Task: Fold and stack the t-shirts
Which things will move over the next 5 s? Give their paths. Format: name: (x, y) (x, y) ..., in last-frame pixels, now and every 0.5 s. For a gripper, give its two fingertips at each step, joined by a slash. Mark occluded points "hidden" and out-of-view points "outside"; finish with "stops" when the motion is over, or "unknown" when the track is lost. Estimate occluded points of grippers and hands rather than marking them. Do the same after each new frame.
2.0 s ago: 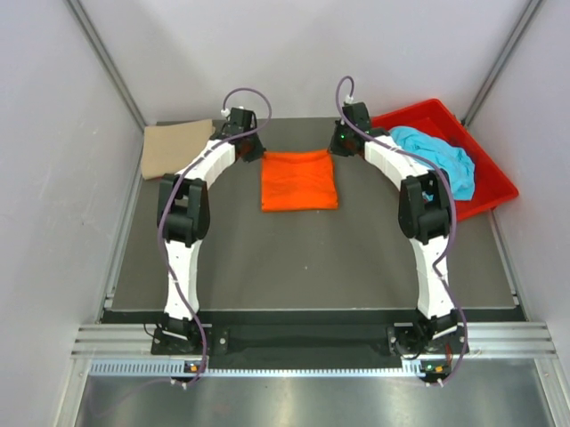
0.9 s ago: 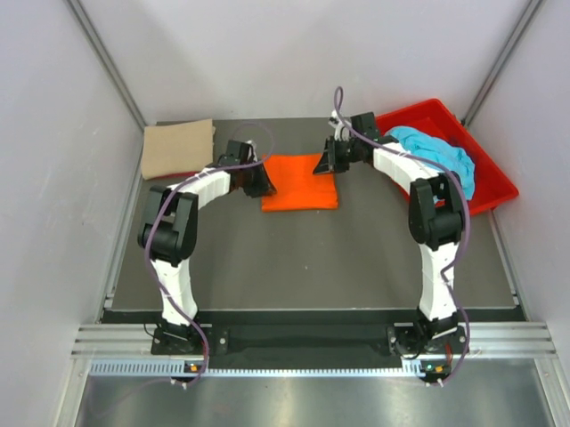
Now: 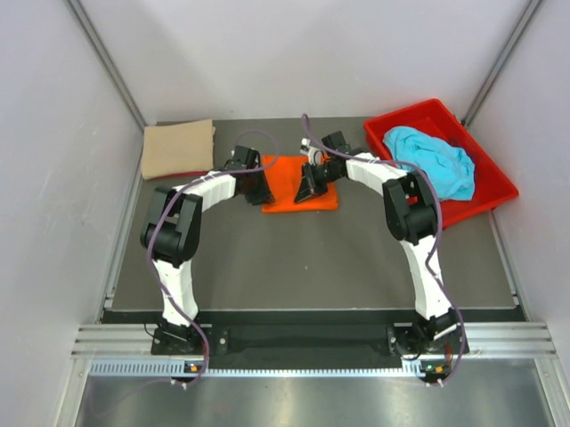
orange t-shirt: (298, 184) (298, 184) (298, 184) (299, 184) (300, 185) (306, 192) (306, 192) (306, 192) (313, 203) (321, 214) (329, 216)
robot's left gripper: (269, 202)/(273, 200) (263, 200)/(271, 197) (258, 210)/(268, 206) (259, 213)/(263, 211) (261, 213)/(261, 213) (257, 231)/(260, 230) (260, 214)/(268, 210) (268, 213)/(268, 213) (264, 226)/(264, 226) (257, 231)/(265, 227) (274, 193)/(284, 188)
robot's right gripper: (295, 202)/(295, 202) (307, 199)/(314, 200) (329, 199)/(343, 199) (334, 203)/(342, 203) (336, 207)/(336, 207) (342, 220)/(342, 220) (342, 220)/(342, 220) (342, 220)/(342, 220) (346, 228)/(346, 228) (354, 245)/(354, 245) (371, 241)/(371, 241)

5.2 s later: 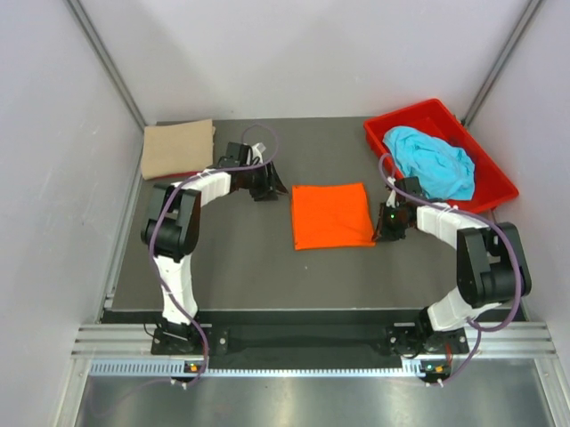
orange t-shirt: (332, 216) (332, 216) (332, 216) (332, 216) (309, 207) (269, 188) (210, 159) (195, 148) (184, 143) (181, 146) (179, 148)
robot's left gripper: (278, 198)/(289, 193) (286, 199)/(297, 195) (292, 201)/(303, 198) (297, 203)/(298, 203) (279, 191)/(279, 191) (242, 163)/(242, 163) (195, 128)/(195, 128) (168, 114)/(168, 114) (151, 105)/(151, 105) (149, 122)/(149, 122) (141, 128)/(141, 128)
robot's right gripper: (375, 239)/(376, 239) (373, 234)/(384, 236) (373, 229)/(389, 233) (376, 221)/(392, 225) (374, 220)/(390, 223) (370, 219)/(386, 223) (367, 219)/(383, 222) (369, 213)/(385, 217) stops

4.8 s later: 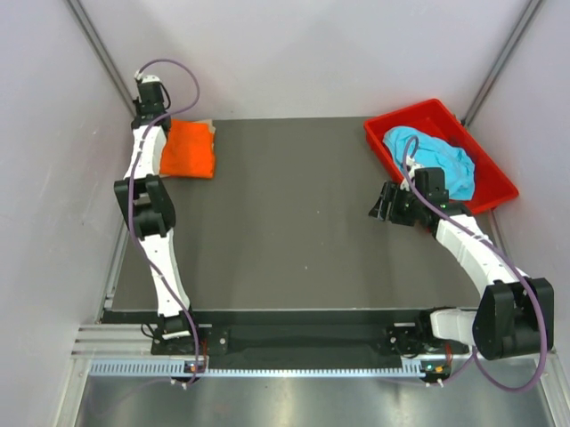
robot's left gripper: (143, 126)/(143, 126) (134, 129)/(155, 126) (173, 127)/(194, 124) (204, 137)/(223, 141) (197, 130)/(213, 135) (210, 128)/(210, 128) (213, 131)/(214, 131) (211, 116)/(230, 118) (247, 179)/(273, 183) (237, 208)/(260, 215) (237, 207)/(260, 213)
robot's right gripper: (371, 213)/(388, 217) (372, 214)/(388, 218) (370, 215)/(387, 218) (369, 213)/(385, 216) (368, 214)/(384, 217) (368, 215)/(384, 218) (368, 215)/(384, 219) (366, 216)/(387, 221) (382, 196)/(411, 199) (383, 213)/(410, 218) (383, 214)/(410, 219)

